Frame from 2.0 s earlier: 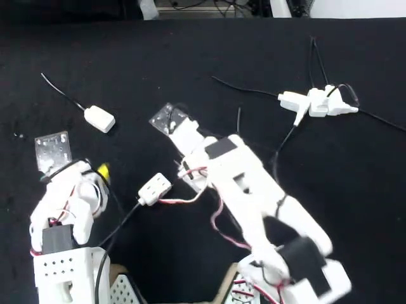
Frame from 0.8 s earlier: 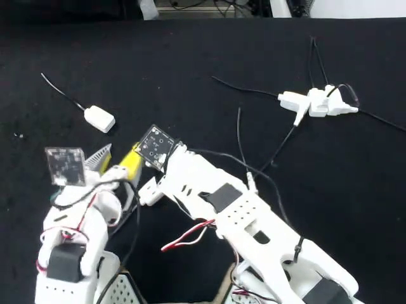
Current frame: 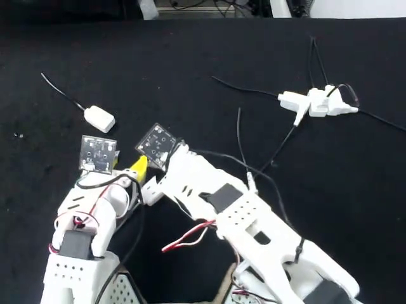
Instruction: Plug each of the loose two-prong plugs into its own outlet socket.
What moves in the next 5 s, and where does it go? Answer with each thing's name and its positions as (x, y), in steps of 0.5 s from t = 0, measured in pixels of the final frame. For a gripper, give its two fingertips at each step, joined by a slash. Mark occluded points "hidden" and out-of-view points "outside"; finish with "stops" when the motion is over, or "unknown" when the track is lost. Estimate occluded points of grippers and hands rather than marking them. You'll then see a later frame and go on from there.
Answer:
white two-prong plug with black cord: hidden hidden (150, 171) (149, 172) (148, 170) (147, 169) (146, 167) (148, 165) (153, 161) (155, 166) (156, 174)
left gripper: (145, 155)/(119, 151) (135, 149)/(108, 149) (129, 146)/(102, 148) (138, 150)/(112, 149) (138, 148)/(111, 148) (138, 149)/(111, 149) (139, 153)/(113, 152) (142, 157)/(116, 155) (143, 158)/(117, 156) (138, 158)/(112, 157) (136, 175)/(111, 173)
right gripper: (153, 172)/(160, 164) (149, 173)/(156, 165) (145, 175)/(153, 167) (145, 176)/(153, 167) (144, 174)/(152, 166) (144, 173)/(151, 165) (143, 172)/(150, 163) (145, 170)/(153, 161) (149, 167)/(157, 158) (151, 171)/(160, 162) (153, 179)/(161, 171)

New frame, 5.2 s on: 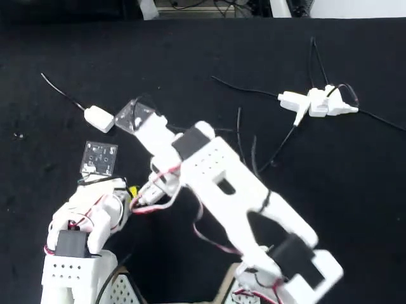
left gripper: (136, 187)/(112, 184) (107, 184)/(84, 186) (108, 190)/(85, 191) stops
right gripper: (153, 183)/(162, 175) (162, 179)/(171, 172) (160, 182)/(170, 176) (160, 184)/(171, 177) (159, 184)/(169, 177) (158, 186)/(167, 180) (157, 187)/(167, 181) (156, 186)/(165, 180) (154, 185)/(163, 178) (151, 184)/(161, 177) (150, 183)/(160, 176)

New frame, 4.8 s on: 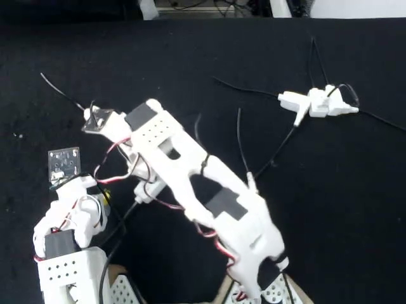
white outlet socket with black cord: (150, 188) (148, 187) (150, 196) (168, 193) stops
right gripper: (151, 184)/(160, 177) (149, 182)/(159, 175) (152, 191)/(162, 184) (173, 188)/(182, 181) (172, 187)/(182, 180) (172, 187)/(182, 180) (172, 187)/(182, 180) (173, 187)/(183, 181) (173, 187)/(183, 181) (173, 188)/(183, 181) (174, 189)/(186, 184)

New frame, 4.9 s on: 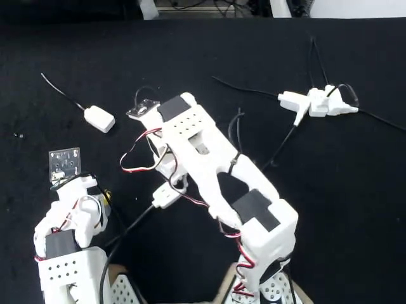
right gripper: (174, 189)/(186, 184) (174, 189)/(185, 183) (173, 188)/(183, 183) (171, 189)/(182, 187) (172, 190)/(184, 189) (173, 190)/(185, 189) (174, 188)/(186, 188) (175, 188)/(188, 187) (172, 189)/(185, 189) (170, 189)/(182, 187) (167, 190)/(178, 183)

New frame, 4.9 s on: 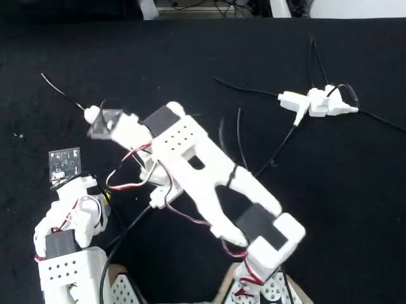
white outlet socket with black cord: (166, 193) (166, 193) (166, 192) (218, 149) (259, 118) (270, 113) hidden hidden (270, 113) stops
left gripper: (110, 191)/(85, 192) (83, 193)/(61, 198) (74, 193)/(52, 200) (74, 193)/(52, 200) (74, 193)/(52, 200) (74, 193)/(52, 200) (70, 158)/(43, 168) (75, 128)/(44, 137) (90, 108)/(60, 111) (102, 97)/(74, 104) (100, 102)/(80, 114)
right gripper: (167, 189)/(178, 184) (169, 192)/(176, 182) (170, 191)/(176, 181) (220, 149)/(229, 141) (261, 119)/(276, 114) (275, 113)/(295, 110) (249, 99)/(267, 94) (222, 110)/(238, 103) (201, 145)/(216, 138) stops

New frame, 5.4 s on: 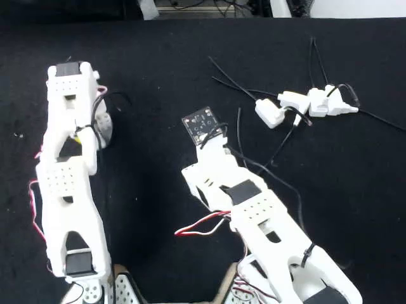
white outlet socket with black cord: hidden (132, 176) (157, 198) (164, 199) (158, 199) (151, 199) (149, 199) (139, 198) (134, 197) (153, 198) (171, 197)
left gripper: (81, 139)/(74, 137) (148, 165)/(132, 166) (153, 184)/(140, 185) (161, 187)/(150, 188) (153, 195)/(142, 194) (128, 192)/(115, 192) (149, 187)/(137, 186) (137, 183)/(125, 183) (122, 181)/(111, 181) (142, 192)/(132, 191) (169, 204)/(161, 201)
right gripper: (202, 146)/(216, 139) (232, 137)/(248, 134) (234, 137)/(251, 134) (234, 137)/(251, 134) (234, 137)/(251, 134) (234, 137)/(251, 134) (234, 137)/(251, 134) (234, 137)/(251, 134) (234, 137)/(251, 134) (242, 136)/(259, 133) (261, 134)/(277, 133)

